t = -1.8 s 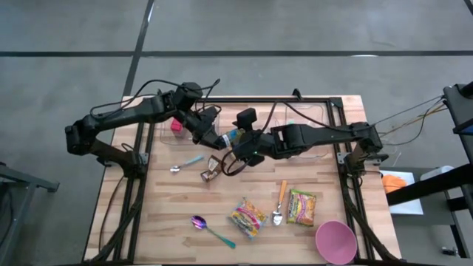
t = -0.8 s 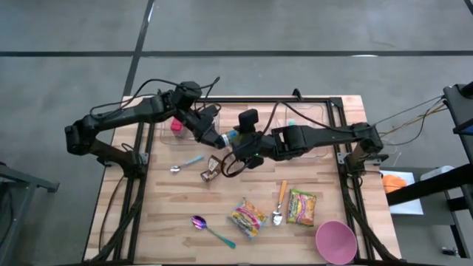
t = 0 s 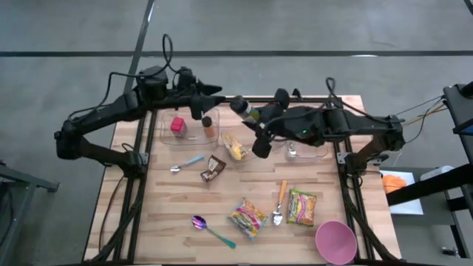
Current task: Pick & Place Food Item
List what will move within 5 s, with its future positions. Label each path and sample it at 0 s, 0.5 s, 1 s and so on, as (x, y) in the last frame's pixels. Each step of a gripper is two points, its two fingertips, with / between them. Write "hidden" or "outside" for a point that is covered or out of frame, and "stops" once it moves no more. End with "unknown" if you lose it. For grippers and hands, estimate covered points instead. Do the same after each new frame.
green spice bottle with black cap: (245, 110) (245, 108) (245, 106) (242, 107) (237, 111) (233, 114) (232, 116) (232, 117) (216, 118) (200, 118) (189, 120)
robot's left gripper: (221, 89)/(225, 99) (230, 82)/(231, 98) (238, 93)/(235, 111) (238, 94)/(235, 112) (238, 93)/(234, 111) (238, 95)/(233, 113) (237, 102)/(233, 114) (237, 103)/(233, 116) (216, 90)/(218, 100) (204, 101)/(210, 108) (191, 109)/(198, 113)
robot's right gripper: (244, 120)/(249, 110) (241, 115)/(246, 106) (237, 116)/(241, 107) (237, 115)/(241, 107) (229, 123)/(233, 115) (227, 124)/(230, 116) (226, 126)/(229, 118) (225, 130)/(230, 115) (238, 121)/(246, 106) (267, 114)/(273, 100) (279, 116)/(285, 103)

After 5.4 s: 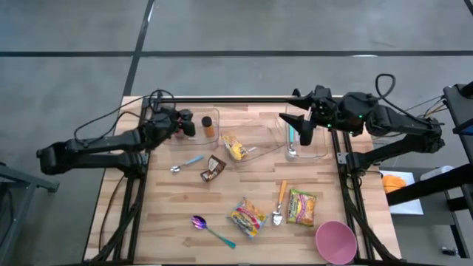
green spice bottle with black cap: (183, 123) (190, 125) (195, 127) (200, 128) stops
robot's left gripper: (185, 111)/(192, 114) (190, 115)/(198, 118) (193, 116)/(201, 118) (194, 116)/(201, 119) (195, 117)/(205, 121) (204, 126)/(209, 130) (198, 145)/(201, 151) (200, 163)/(207, 164) (206, 164)/(214, 166) (208, 164)/(214, 166) (213, 166)/(214, 166)
robot's right gripper: (280, 114)/(285, 101) (281, 113)/(286, 100) (283, 112)/(288, 99) (284, 113)/(289, 99) (284, 113)/(289, 99) (284, 113)/(289, 99) (285, 113)/(290, 99) (285, 113)/(290, 99) (285, 115)/(290, 101) (285, 116)/(290, 102) (289, 115)/(294, 101)

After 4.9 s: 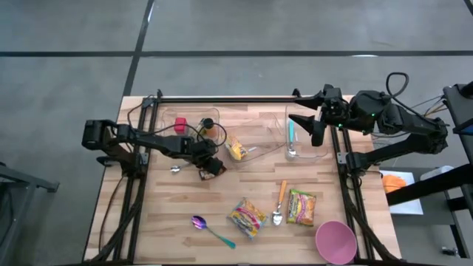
brown snack packet: (212, 171) (213, 157) (197, 136) (187, 124) (188, 123) (189, 123) (188, 127) (189, 133) (189, 136) (188, 138) (188, 140)
robot's left gripper: (213, 166)/(213, 166) (213, 154)/(213, 154) (193, 129)/(193, 129) (185, 125)/(185, 125) (184, 121)/(184, 121) (188, 123)/(188, 123) (189, 130)/(189, 130) (189, 137)/(189, 137) (191, 143)/(191, 143) stops

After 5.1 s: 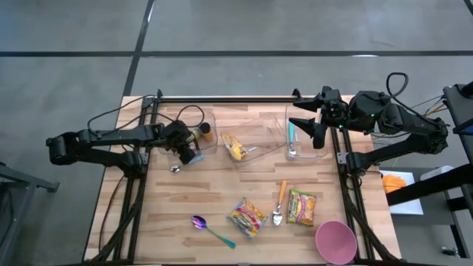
robot's left gripper: (189, 146)/(189, 147) (190, 140)/(195, 146) (190, 144)/(194, 152) (199, 185)/(198, 193) (192, 181)/(194, 188) (182, 169)/(186, 174) (186, 158)/(189, 163) (187, 159)/(190, 165) (187, 159)/(190, 167) stops

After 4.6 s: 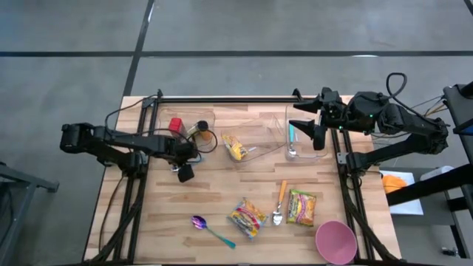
small spoon with light blue handle: (187, 163) (187, 163) (187, 163) (187, 163) (187, 164) (187, 164) (188, 166) (191, 171) (207, 166) (221, 162) (225, 163)
clear plastic container: (186, 129) (186, 129) (188, 123) (189, 119) stops
spice jar with red cap: (177, 127) (177, 127) (180, 120) (182, 116) stops
robot's left gripper: (185, 161)/(189, 170) (185, 160)/(189, 169) (192, 149)/(197, 157) (194, 153)/(199, 160) (189, 162)/(192, 171) (187, 164)/(189, 171) (187, 168)/(187, 169) (193, 172)/(193, 173) (211, 170)/(211, 171) (221, 163)/(222, 163) (227, 162)/(228, 162)
robot's right gripper: (289, 121)/(293, 107) (289, 122)/(292, 107) (289, 122)/(292, 107) (289, 124)/(292, 109) (289, 124)/(292, 109) (289, 124)/(292, 109) (289, 124)/(292, 109) (289, 124)/(292, 109) (284, 133)/(286, 115) (264, 157)/(261, 139) (247, 167)/(240, 152)

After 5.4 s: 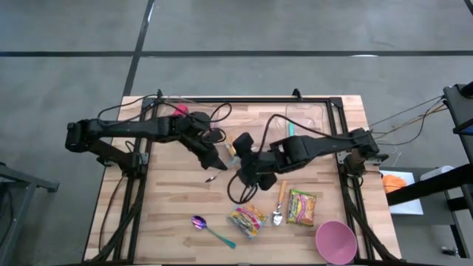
small spoon with light blue handle: (222, 171) (222, 170) (222, 170) (220, 168) (237, 160) (272, 143) (297, 129) (303, 135) (298, 139) (294, 140) (293, 140)
robot's left gripper: (226, 169)/(226, 169) (227, 168)/(227, 169) (227, 168)/(227, 168) (228, 166)/(228, 168) (231, 153)/(231, 156) (217, 129)/(217, 132) (208, 125)/(210, 128) (204, 115)/(207, 118) stops
robot's right gripper: (244, 168)/(236, 155) (241, 162)/(237, 155) (238, 159)/(237, 158) (238, 157)/(238, 156) (250, 160)/(250, 159) (278, 140)/(278, 139) (303, 125)/(304, 124) (305, 140)/(305, 140) (299, 135)/(300, 135) (296, 136)/(297, 136) (293, 140)/(294, 140)

